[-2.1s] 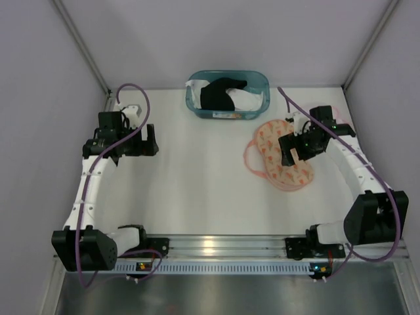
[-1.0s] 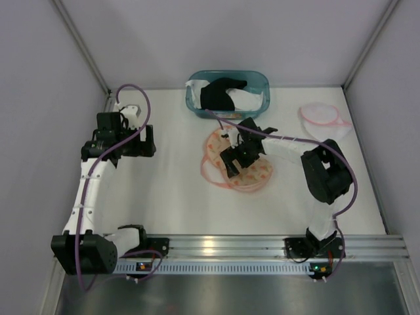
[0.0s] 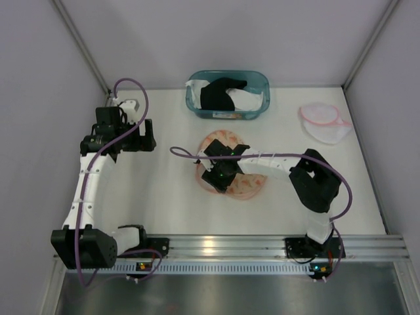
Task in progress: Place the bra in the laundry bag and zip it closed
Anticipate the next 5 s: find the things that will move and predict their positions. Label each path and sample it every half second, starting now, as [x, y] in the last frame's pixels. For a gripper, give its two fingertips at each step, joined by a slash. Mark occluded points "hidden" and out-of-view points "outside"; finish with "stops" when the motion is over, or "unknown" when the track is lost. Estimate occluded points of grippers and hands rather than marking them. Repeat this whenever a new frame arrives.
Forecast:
peach patterned laundry bag: [231, 165] [230, 166] [235, 165] [244, 162] [257, 166] stops
black bra: [220, 94] [220, 94] [220, 94] [220, 94] [220, 94] [220, 94] [220, 94] [220, 94] [221, 93] [209, 104] [186, 124]
robot's left gripper: [133, 143]/[155, 144] [132, 143]/[155, 144] [132, 143]/[154, 144] [135, 143]/[157, 144] [143, 131]/[163, 133] [172, 96]/[190, 100] [206, 88]/[224, 92] [209, 90]/[226, 94] [217, 91]/[217, 91] [209, 51]/[209, 51] [181, 88]/[181, 88]
robot's right gripper: [219, 191]/[225, 182] [222, 183]/[222, 183] [232, 156]/[232, 156] [285, 155]/[285, 155] [304, 156]/[305, 156] [303, 141]/[319, 143] [296, 144]/[311, 147] [292, 148]/[307, 150] [292, 148]/[306, 150] [290, 146]/[304, 148] [273, 143]/[286, 142]

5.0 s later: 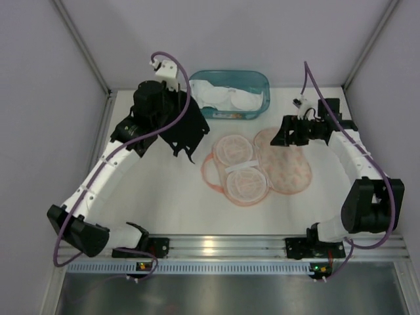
black bra: [184, 126] [176, 161] [175, 168] [174, 166] [173, 166] [177, 164] [194, 164] [207, 160] [218, 166] [239, 193] [257, 221]
robot's left gripper: [179, 94]/[179, 94] [171, 143]/[171, 143] [161, 141]/[177, 149] [168, 175]/[171, 190] [168, 189]/[168, 196] [174, 176]/[174, 176] [192, 143]/[192, 143] [202, 122]/[202, 122] [211, 128]/[211, 128] [248, 172]/[248, 172] [259, 198]/[259, 198]
robot's right gripper: [271, 143]/[283, 142] [259, 149]/[271, 146] [259, 150]/[271, 147] [259, 151]/[272, 147] [259, 153]/[272, 148] [258, 152]/[271, 147] [254, 139]/[267, 132] [253, 149]/[264, 137] [259, 143]/[271, 134] [261, 145]/[274, 137] [266, 146]/[279, 138]

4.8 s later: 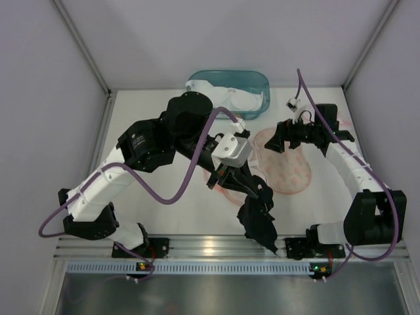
black bra: [258, 215] [254, 229] [246, 223] [244, 204] [246, 195] [246, 184] [247, 176] [248, 176] [249, 179] [247, 181] [246, 182]
robot's left gripper: [259, 195]/[259, 195] [259, 204]/[259, 204] [251, 191]/[251, 191] [247, 155]/[247, 155] [248, 139]/[248, 139] [243, 121]/[243, 121] [238, 117]/[238, 117] [232, 126]/[232, 126] [237, 137]/[237, 137] [236, 154]/[236, 154] [236, 128]/[240, 132]
robot's right gripper: [265, 145]/[278, 138] [264, 154]/[271, 141] [262, 169]/[264, 146] [259, 151]/[266, 147] [259, 160]/[263, 159] [258, 163]/[261, 162] [257, 163]/[261, 162] [264, 149]/[276, 146] [266, 161]/[273, 160] [265, 159]/[269, 159] [264, 159]/[268, 158]

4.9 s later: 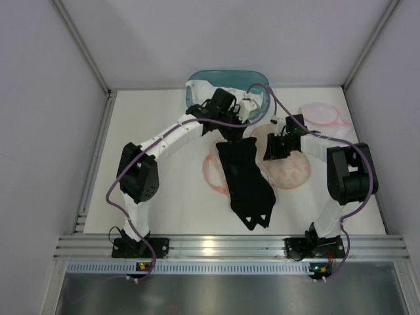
black bra: [246, 182] [246, 182] [246, 182] [246, 182] [245, 182] [244, 179] [242, 177] [239, 179] stops
robot's left gripper: [237, 135]/[241, 140] [231, 132]/[233, 134] [235, 137]/[237, 140] [234, 143]/[235, 143] [230, 141]/[230, 141] [227, 137]/[227, 137] [223, 134]/[226, 138] [227, 151]/[228, 163] [242, 221]/[239, 229] [251, 226]/[249, 231] [250, 226]/[250, 226]
robot's right gripper: [264, 159]/[268, 158] [265, 159]/[268, 159] [265, 159]/[267, 158] [265, 158]/[267, 158] [265, 158]/[267, 158] [265, 158]/[267, 158] [264, 159]/[266, 158] [262, 167]/[265, 166] [262, 150]/[278, 148] [268, 148]/[285, 147] [268, 149]/[284, 149]

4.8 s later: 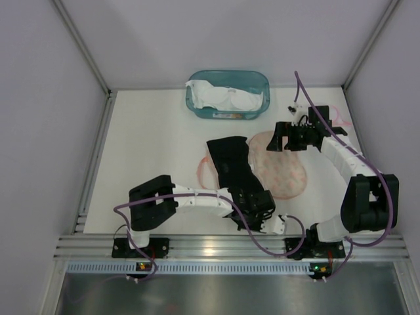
peach patterned laundry bag: [255, 170] [255, 170] [255, 170] [255, 170] [255, 170] [255, 170] [255, 170] [253, 170] [248, 168] [243, 167] [236, 172]
black bra: [238, 180] [238, 175] [237, 171] [237, 171] [236, 172] stops
robot's left gripper: [250, 228]/[250, 228] [256, 198]/[256, 198] [243, 178]/[243, 178] [236, 177]/[236, 177] [231, 161]/[237, 176] [198, 129]/[210, 141] [184, 132]/[197, 142] [175, 135]/[193, 142] [182, 158]/[191, 158] [194, 174]/[196, 173] [198, 177]/[199, 177]
robot's right gripper: [268, 148]/[285, 148] [267, 151]/[282, 151] [265, 153]/[280, 153] [263, 156]/[277, 155] [278, 148]/[293, 148] [297, 152]/[314, 152] [296, 164]/[307, 164] [301, 156]/[301, 156] [280, 150]/[280, 150] [246, 159]/[246, 159] [220, 174]/[220, 174]

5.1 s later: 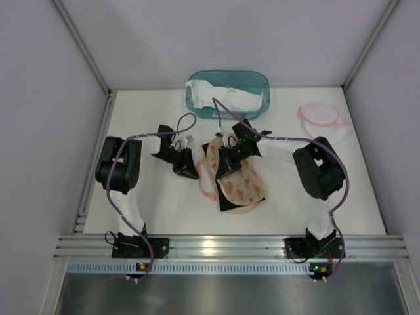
peach patterned laundry bag: [234, 174] [232, 172] [232, 171] [232, 171] [220, 172] [215, 173] [215, 172] [214, 168] [213, 165] stops
black bra: [233, 174] [232, 171] [232, 172] [232, 172] [219, 172] [213, 173] [212, 172] [212, 169] stops
robot's left gripper: [198, 177]/[199, 177] [193, 162]/[196, 161] [192, 165]/[194, 164] [194, 157]/[197, 157] [182, 136]/[185, 135] [173, 134]/[178, 132] [174, 143]/[181, 147] [201, 182]/[199, 193] [226, 209]/[216, 216] [218, 205]/[209, 212] [217, 200]/[208, 207]
robot's right gripper: [216, 178]/[216, 178] [204, 173]/[213, 176] [230, 140]/[233, 140] [267, 171]/[267, 171] [245, 191]/[245, 191] [205, 172]/[205, 171] [214, 168]/[214, 168] [207, 170]/[207, 170] stops

